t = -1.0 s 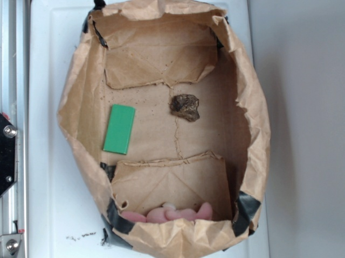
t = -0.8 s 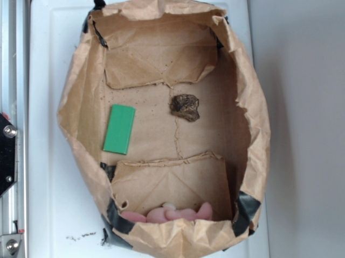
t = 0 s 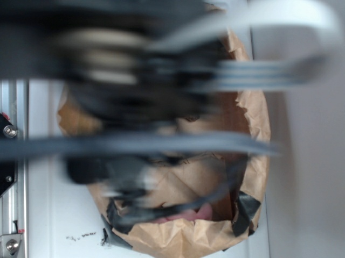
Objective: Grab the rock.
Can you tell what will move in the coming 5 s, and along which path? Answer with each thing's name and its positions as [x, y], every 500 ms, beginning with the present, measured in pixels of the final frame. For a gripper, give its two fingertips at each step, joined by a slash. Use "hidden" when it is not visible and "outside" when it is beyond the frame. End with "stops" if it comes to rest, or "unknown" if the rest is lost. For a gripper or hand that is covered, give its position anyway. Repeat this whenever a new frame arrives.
robot's right gripper: [134, 84]/[146, 165] [237, 59]/[250, 121] [219, 75]/[226, 130] [215, 74]/[220, 128] [215, 74]/[221, 128] [205, 81]/[209, 132] [198, 86]/[200, 135] [203, 90]/[207, 137] [211, 97]/[211, 143] [200, 112]/[200, 146] [205, 118]/[204, 140]

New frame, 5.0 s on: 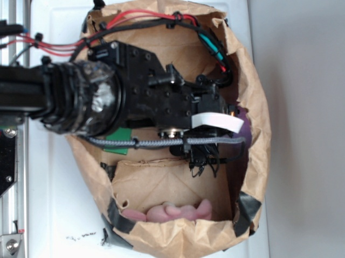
robot's right gripper: [205, 118]/[204, 140] [208, 103]/[207, 145] [198, 96]/[195, 143] [195, 89]/[193, 136] [194, 77]/[191, 125] [188, 72]/[185, 120] [183, 84]/[178, 130] [182, 88]/[177, 134] [183, 94]/[178, 131] [177, 97]/[171, 134] [173, 79]/[166, 121]

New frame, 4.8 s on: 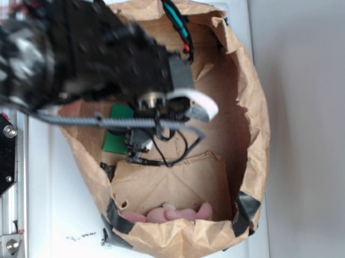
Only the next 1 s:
robot's right gripper: [168, 89]/[161, 128] [191, 71]/[188, 119] [192, 79]/[192, 132]

